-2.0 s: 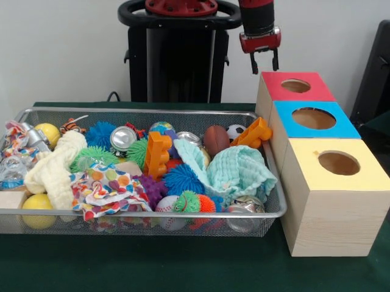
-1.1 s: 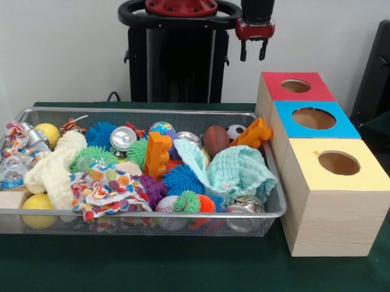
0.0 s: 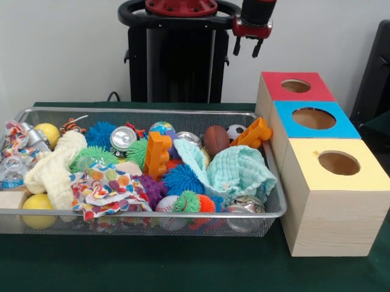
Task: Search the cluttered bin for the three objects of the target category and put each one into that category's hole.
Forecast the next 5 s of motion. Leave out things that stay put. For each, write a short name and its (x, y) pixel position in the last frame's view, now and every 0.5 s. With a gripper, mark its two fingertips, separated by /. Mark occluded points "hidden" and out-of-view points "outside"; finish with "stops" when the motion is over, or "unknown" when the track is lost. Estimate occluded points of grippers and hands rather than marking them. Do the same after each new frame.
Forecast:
robot gripper: (235, 55)/(254, 57) (234, 45)/(253, 48) (233, 45)/(252, 48) (231, 52)/(250, 55) (231, 62)/(250, 65) (236, 67)/(255, 70) (241, 58)/(261, 61) (244, 65)/(265, 68) (251, 84)/(273, 86) (260, 101)/(285, 102) (252, 98)/(277, 100)

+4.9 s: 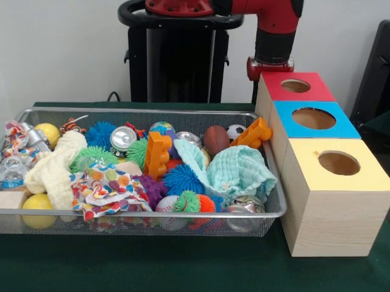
robot gripper: (254, 103)/(278, 105) (248, 76)/(272, 79) (256, 47)/(280, 51) (266, 35)/(292, 38) (266, 47)/(292, 50) (265, 61)/(293, 63) (246, 71)/(274, 73) (241, 88)/(269, 91) (244, 102)/(272, 107) (234, 120)/(263, 124) (216, 137)/(246, 141)

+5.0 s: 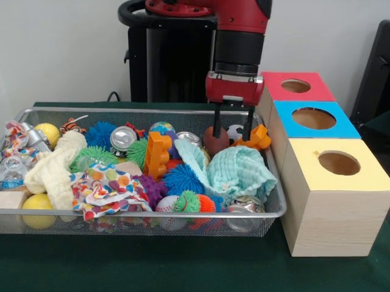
robot gripper: (216, 137)/(246, 141) (205, 144)/(234, 147) (204, 140)/(233, 144) (206, 136)/(233, 141) (207, 133)/(233, 137) (204, 133)/(232, 134) (213, 131)/(241, 133) (214, 133)/(241, 134) (213, 135)/(240, 136) (216, 135)/(243, 136) (222, 118)/(249, 120)

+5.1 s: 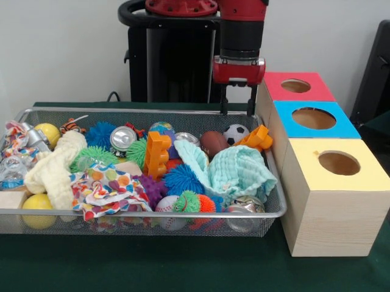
robot gripper: (224, 114)/(250, 116) (203, 105)/(229, 106) (198, 110)/(223, 112) (197, 111)/(222, 113) (204, 107)/(229, 108) (206, 95)/(231, 97) (204, 87)/(230, 90) (206, 92)/(232, 94) (210, 102)/(235, 104) (214, 110)/(239, 112) (223, 105)/(249, 107)

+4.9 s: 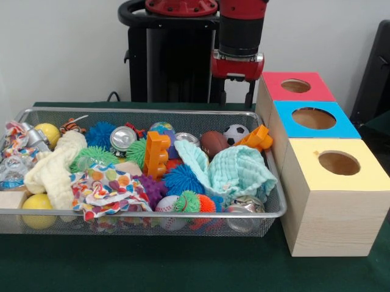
robot gripper: (222, 106)/(248, 108) (225, 100)/(252, 103) (223, 103)/(250, 106) (223, 114)/(249, 116) (231, 114)/(257, 116) (227, 108)/(252, 110) (225, 105)/(250, 107) (227, 111)/(253, 113) (229, 108)/(255, 111) (229, 96)/(257, 100) (228, 94)/(256, 97)

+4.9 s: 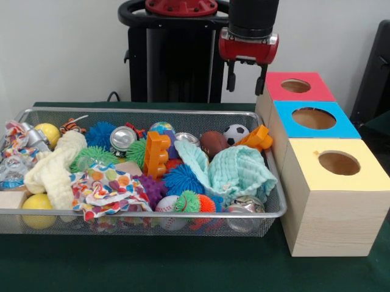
orange toy block: (157, 156) (157, 156) (157, 156) (157, 156) (157, 156) (156, 156) (151, 155) (147, 155) (152, 155) stops
robot gripper: (230, 91)/(258, 95) (217, 103)/(245, 108) (201, 115)/(230, 120) (182, 126)/(211, 132) (170, 137)/(198, 143) (166, 143)/(195, 149) (155, 147)/(183, 153) (138, 153)/(164, 160) (127, 160)/(152, 167) (127, 158)/(153, 165) (126, 148)/(153, 155)

